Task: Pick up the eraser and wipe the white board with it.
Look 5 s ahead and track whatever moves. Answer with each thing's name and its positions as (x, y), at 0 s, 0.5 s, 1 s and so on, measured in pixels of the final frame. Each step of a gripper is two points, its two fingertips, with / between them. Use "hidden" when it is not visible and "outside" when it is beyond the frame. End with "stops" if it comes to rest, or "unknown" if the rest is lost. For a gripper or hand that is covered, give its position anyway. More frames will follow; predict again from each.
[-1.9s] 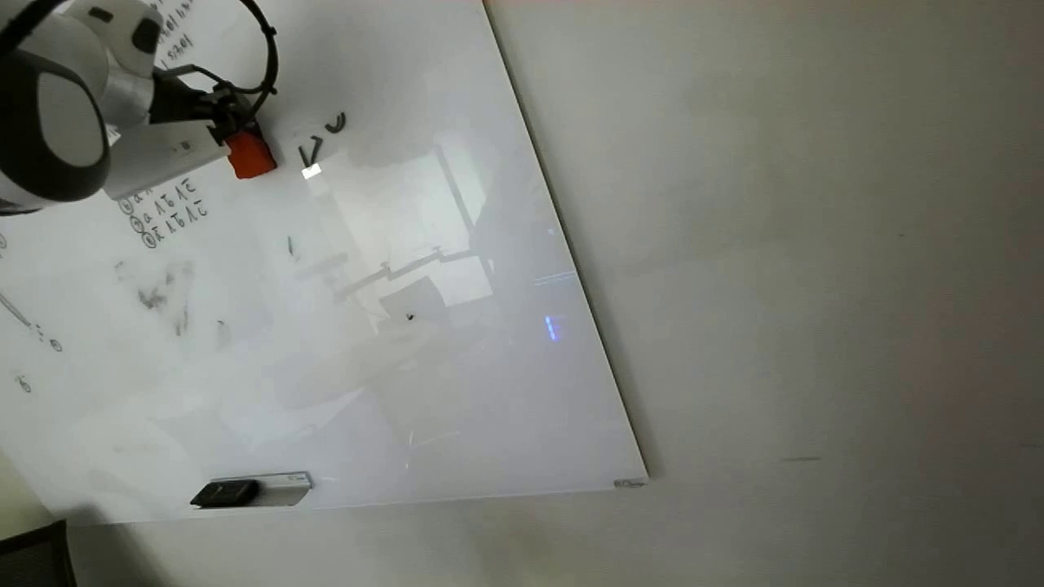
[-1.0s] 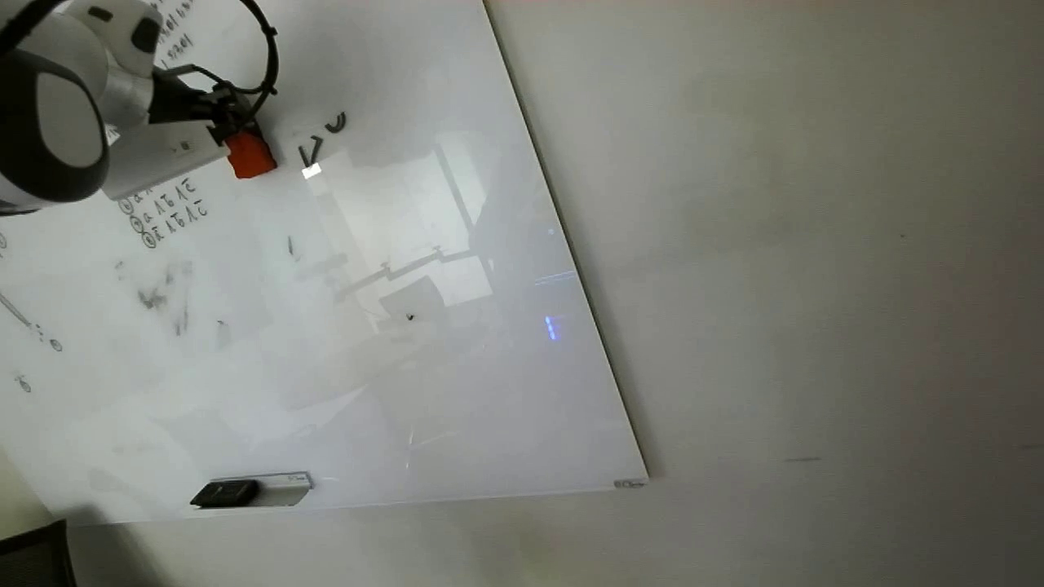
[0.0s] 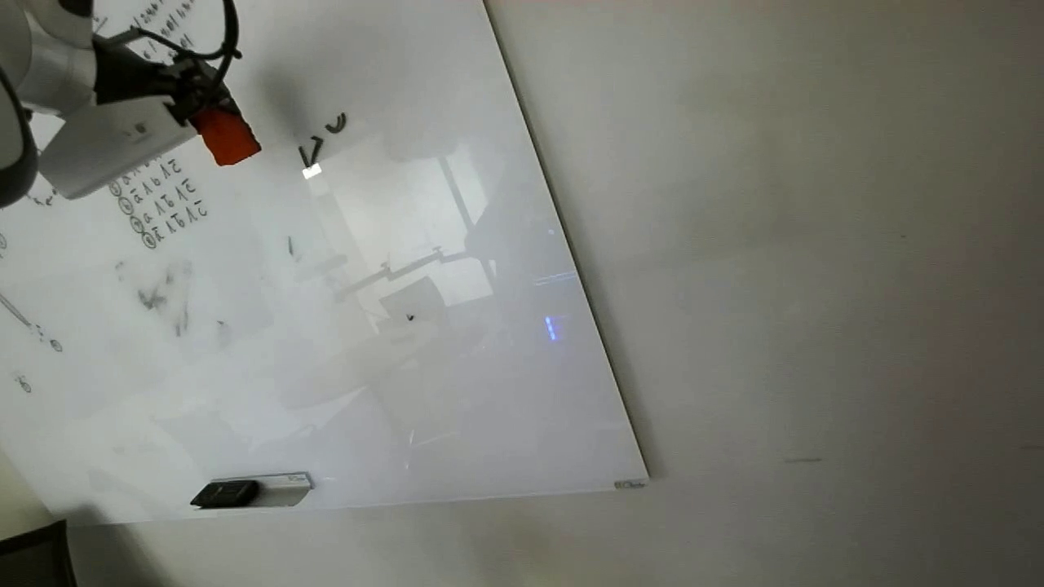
orange eraser: (222, 126) (280, 124) (354, 72) (352, 64) (308, 131) (272, 185) (233, 248) (223, 270) (233, 280) (181, 308) (161, 329)
gripper: (233, 105)/(202, 123) (290, 100)/(259, 118) (359, 42)/(328, 64) (365, 37)/(333, 58) (316, 110)/(285, 127) (275, 171)/(246, 186) (241, 239)/(215, 256) (232, 257)/(207, 275) (242, 267)/(219, 286) (193, 294)/(169, 312) (160, 308)/(134, 326)

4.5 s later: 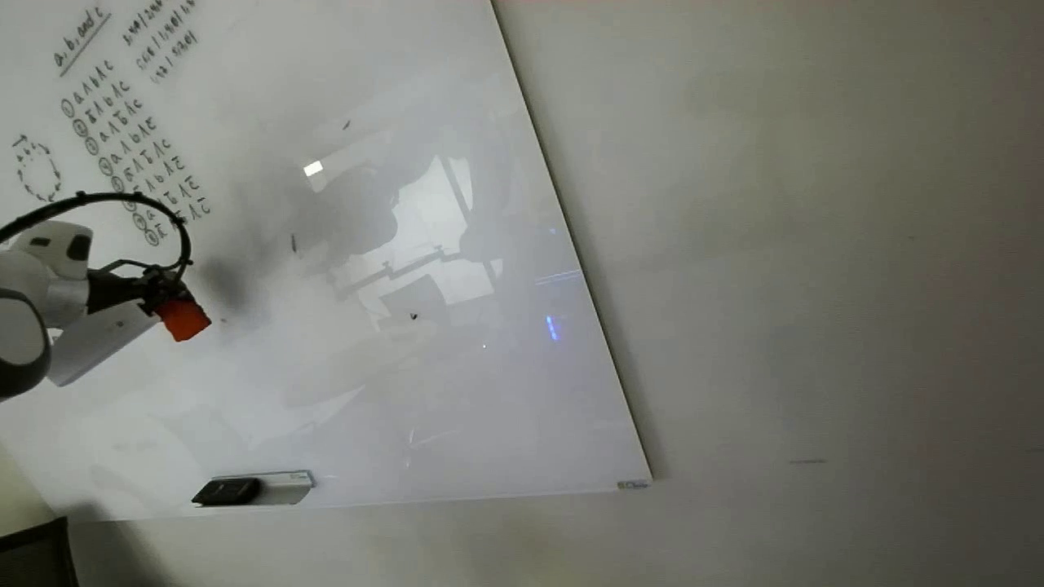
orange eraser: (178, 310) (159, 330) (141, 350) (126, 378) (140, 406) (168, 419) (176, 433) (173, 449) (176, 453) (187, 439) (194, 433)
gripper: (186, 296)/(161, 314) (160, 309)/(134, 326) (155, 327)/(128, 345) (137, 364)/(107, 382) (150, 390)/(120, 408) (186, 402)/(157, 418) (190, 417)/(162, 433) (188, 435)/(160, 453) (187, 440)/(158, 458) (206, 421)/(180, 438) (198, 417)/(173, 435)

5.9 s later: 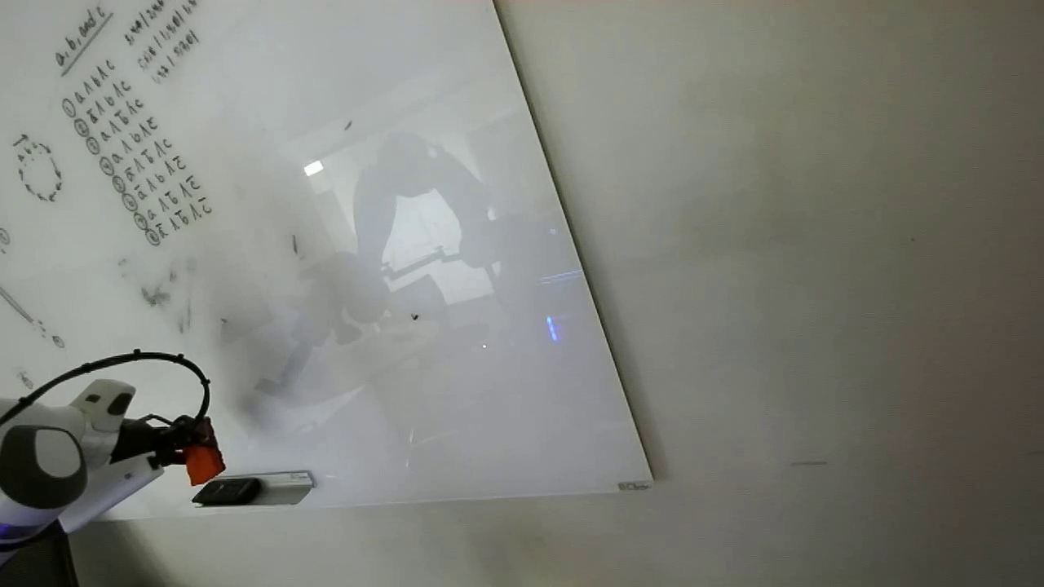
orange eraser: (202, 452) (221, 454) (206, 439) (216, 440) (235, 457) (248, 465) (257, 467) (266, 467) stops
gripper: (212, 439)/(189, 455) (230, 441)/(208, 457) (217, 426)/(196, 441) (218, 428)/(199, 441) (241, 447)/(224, 459) (257, 460)/(240, 471) (264, 454)/(249, 466) (276, 461)/(261, 472) (278, 458)/(254, 476) (243, 461)/(212, 481) (218, 461)/(180, 481)

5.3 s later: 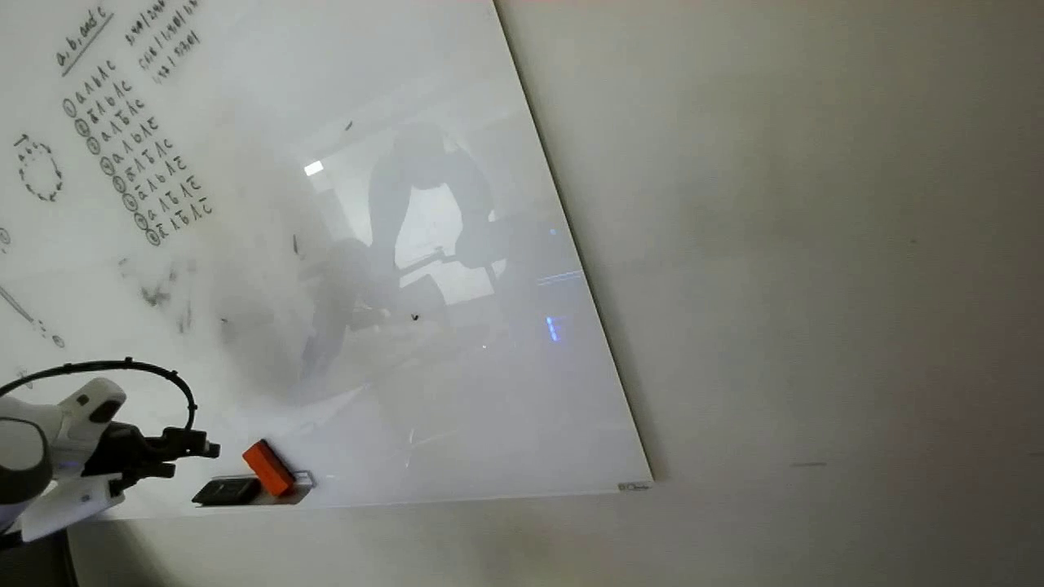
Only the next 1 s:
gripper: (216, 449)/(175, 468) (203, 455)/(157, 468) (169, 458)/(121, 470)

